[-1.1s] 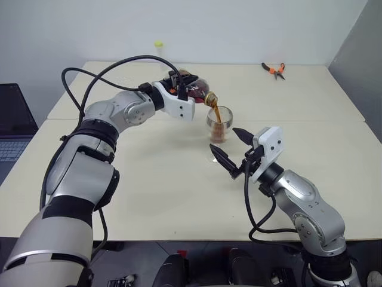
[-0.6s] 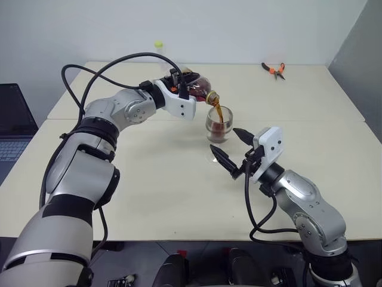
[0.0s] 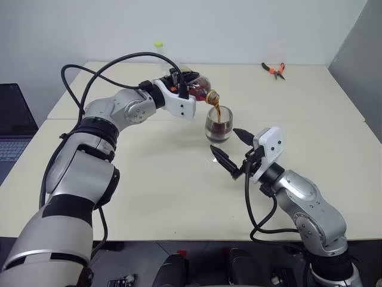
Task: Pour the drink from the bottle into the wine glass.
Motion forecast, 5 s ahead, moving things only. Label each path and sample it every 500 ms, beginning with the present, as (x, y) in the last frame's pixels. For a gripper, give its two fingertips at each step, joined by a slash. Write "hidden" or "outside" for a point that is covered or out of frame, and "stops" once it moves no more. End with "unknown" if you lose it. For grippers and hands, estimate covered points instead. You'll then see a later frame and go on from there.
clear bottle of dark drink: (193, 85) (193, 85) (193, 85) (193, 85) (192, 84) (186, 79) (168, 86) (160, 101) (151, 117) (148, 123) (148, 123)
left gripper: (200, 74)/(192, 96) (200, 74)/(192, 96) (200, 74)/(192, 96) (200, 74)/(192, 96) (196, 75)/(192, 95) (182, 73)/(190, 89) (157, 88)/(174, 97) (149, 103)/(170, 109) (141, 118)/(166, 120) (137, 126)/(164, 128) (126, 135)/(154, 137)
right gripper: (210, 145)/(233, 129) (211, 145)/(233, 130) (211, 144)/(235, 129) (212, 144)/(235, 129) (212, 145)/(234, 129) (210, 147)/(233, 130) (207, 155)/(228, 132) (204, 159)/(224, 135) (202, 163)/(221, 138) (202, 166)/(220, 140) (221, 165)/(241, 145)

